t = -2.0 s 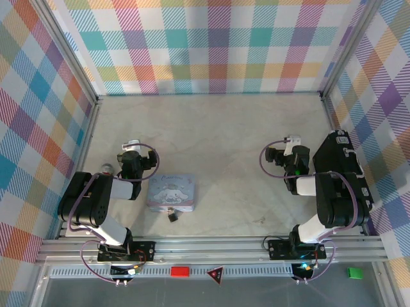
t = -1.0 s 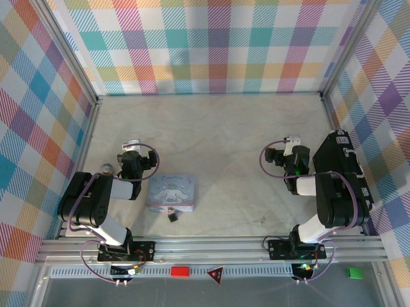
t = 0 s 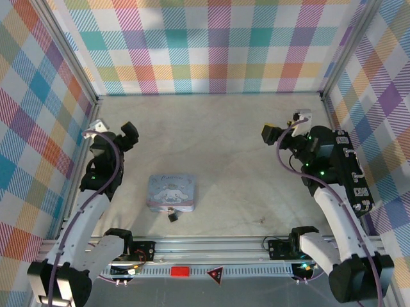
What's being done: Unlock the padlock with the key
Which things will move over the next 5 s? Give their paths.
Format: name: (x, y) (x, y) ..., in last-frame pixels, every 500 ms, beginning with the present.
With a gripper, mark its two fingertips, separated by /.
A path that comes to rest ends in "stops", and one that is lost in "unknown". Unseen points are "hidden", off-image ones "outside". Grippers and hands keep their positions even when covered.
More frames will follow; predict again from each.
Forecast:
small silver key: (259, 221) (259, 221) (259, 221) (259, 221) (259, 221) (258, 221) hidden (225, 181) (215, 177) (199, 172) (195, 171)
robot's left gripper: (105, 139)/(126, 125) (127, 168)/(148, 158) (138, 179)/(160, 175) (136, 177)/(158, 173) (136, 177)/(158, 173) (136, 177)/(158, 173) (137, 177)/(158, 173) (149, 174)/(169, 172) (167, 169)/(182, 168) (184, 168)/(194, 169) (190, 168)/(195, 169)
robot's right gripper: (265, 125)/(286, 123) (247, 160)/(268, 162) (249, 206)/(267, 208) (256, 221)/(267, 223) (259, 220)/(263, 221) (259, 220)/(261, 220) (256, 216)/(256, 216) (241, 195)/(241, 195) (215, 172)/(215, 172) (201, 172)/(201, 172) (196, 173)/(196, 173)

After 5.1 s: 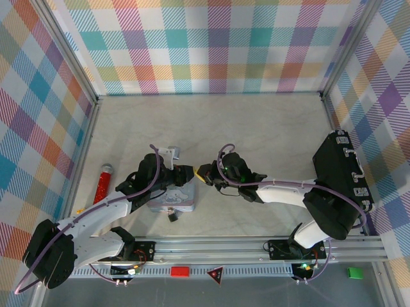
small silver key: (194, 171) (194, 171) (193, 168) (196, 166) (199, 165) (203, 163) (204, 163) (208, 162) (218, 160) (227, 163) (230, 166)
robot's left gripper: (190, 168)/(195, 169) (192, 168)/(192, 168) (189, 164)/(189, 164) (200, 161)/(201, 161) (204, 160)/(204, 160) (205, 159)/(205, 159) (204, 158)/(204, 158) (198, 157)/(205, 159) (164, 156)/(181, 153) (150, 197)/(170, 194) (156, 210)/(177, 212)
robot's right gripper: (196, 172)/(196, 172) (195, 172)/(195, 172) (201, 164)/(208, 171) (210, 156)/(215, 161) (207, 159)/(208, 160) (206, 162)/(206, 162) (206, 163)/(206, 163) (207, 162)/(207, 162) (219, 161)/(219, 161) (230, 166)/(230, 166) (232, 169)/(232, 169)

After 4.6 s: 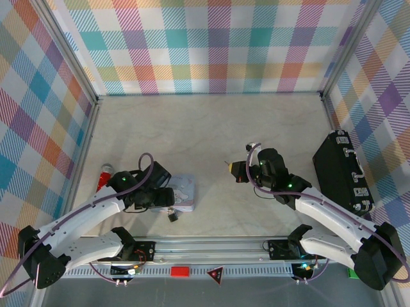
small silver key: (228, 164) (230, 167) (232, 168) (234, 169) (237, 170) (237, 172) (235, 172) stops
small black padlock: (172, 216) (172, 215) hidden hidden hidden (196, 163) hidden hidden hidden hidden hidden
light blue cartoon tin box: (171, 193) (172, 191) (176, 181) (182, 165) (192, 147) (195, 144) stops
robot's left gripper: (148, 202)/(169, 200) (158, 210)/(179, 212) (164, 202)/(184, 205) (175, 184)/(195, 187) (191, 162)/(209, 162) (182, 165)/(200, 164) (182, 167)/(196, 165) (186, 166)/(198, 165) (187, 164)/(198, 163) stops
robot's right gripper: (231, 166)/(231, 166) (232, 170)/(232, 170) (235, 170)/(235, 170) (236, 171)/(236, 171) (239, 173)/(239, 173) (240, 174)/(240, 174) (237, 173)/(237, 173) stops

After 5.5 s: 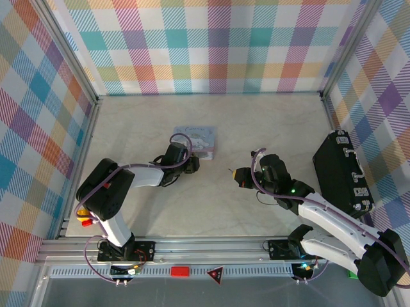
small silver key: (232, 171) (232, 171) (232, 171) (231, 172) (222, 178) (210, 185) (204, 187) (202, 185) stops
light blue cartoon tin box: (194, 143) (197, 139) (197, 138) (196, 140) (195, 145) (194, 149) (193, 153) (194, 156) stops
robot's left gripper: (183, 161)/(195, 161) (188, 155)/(199, 155) (191, 154)/(197, 154) (191, 158)/(196, 157) (190, 165)/(195, 163) (189, 169)/(193, 165) (190, 172)/(195, 168) (193, 176)/(197, 172) stops
robot's right gripper: (234, 174)/(234, 174) (234, 173)/(234, 173) (234, 173)/(234, 173) (233, 174)/(233, 174) (223, 179)/(223, 179) (211, 185)/(211, 185) (205, 188)/(205, 188) (204, 187)/(204, 187) stops

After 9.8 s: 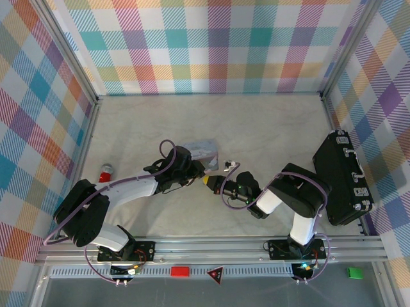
small silver key: (204, 177) (206, 178) (212, 182) (211, 184) (211, 184) (210, 184) (209, 184) (209, 184) (206, 184) stops
small black padlock: (201, 173) (203, 174) (208, 178) (208, 179) (207, 179) (207, 178) (207, 178) (206, 177) (203, 178) (201, 180) (201, 180)
robot's left gripper: (200, 174)/(203, 170) (201, 174)/(205, 170) (198, 178)/(209, 171) (193, 184)/(202, 179) (202, 182)/(208, 177) (206, 179)/(209, 176) (208, 178)/(209, 176) (206, 176)/(207, 175) (201, 177)/(203, 176) (199, 179)/(200, 177) (199, 179)/(200, 177)
robot's right gripper: (205, 177)/(205, 177) (207, 178)/(207, 178) (212, 184)/(212, 184) (212, 185)/(212, 185) (211, 186)/(211, 186) (210, 185)/(210, 185) (211, 185)/(211, 185) (217, 183)/(226, 188) (219, 185)/(234, 179) (206, 197)/(216, 183) (201, 193)/(208, 182)

